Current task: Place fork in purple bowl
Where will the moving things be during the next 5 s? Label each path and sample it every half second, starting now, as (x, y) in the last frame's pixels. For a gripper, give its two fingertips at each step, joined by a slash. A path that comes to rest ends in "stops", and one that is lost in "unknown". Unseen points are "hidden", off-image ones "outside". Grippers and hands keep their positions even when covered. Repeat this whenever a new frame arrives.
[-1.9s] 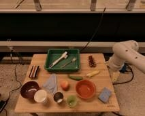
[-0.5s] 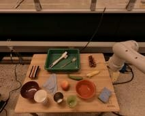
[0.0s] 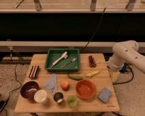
robot's right gripper: (112, 82)/(104, 67) (112, 81)/(104, 67) (103, 75)/(95, 62) (89, 67)/(82, 55) (80, 63)/(72, 52) (77, 63)/(69, 52) (77, 63)/(69, 52) (72, 63)/(65, 53) (72, 65)/(65, 56) (72, 67)/(66, 59) (73, 68)/(67, 59)

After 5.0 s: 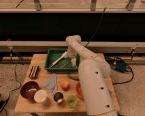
metal fork: (69, 63) (69, 63) (69, 63) (69, 63) (69, 61) (65, 58) (59, 59) (50, 66) (45, 70) (44, 71) (43, 73)
robot's right gripper: (73, 68)/(67, 59) (73, 68)/(66, 60) (71, 67)/(67, 63) (69, 65)/(69, 64) (69, 62)/(69, 62) (66, 58)/(66, 58) (60, 58)/(60, 58) (51, 66)/(50, 65) (46, 70)/(45, 69) (45, 71)/(44, 71) (44, 72)/(43, 72)

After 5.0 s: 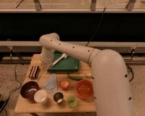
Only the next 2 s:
metal fork: (43, 73) (31, 82) (26, 91) (27, 92) (28, 93)
robot's right gripper: (44, 72)/(43, 72) (32, 80)/(31, 80) (27, 88)/(26, 88) (28, 90)/(27, 90) (33, 91)/(23, 91)

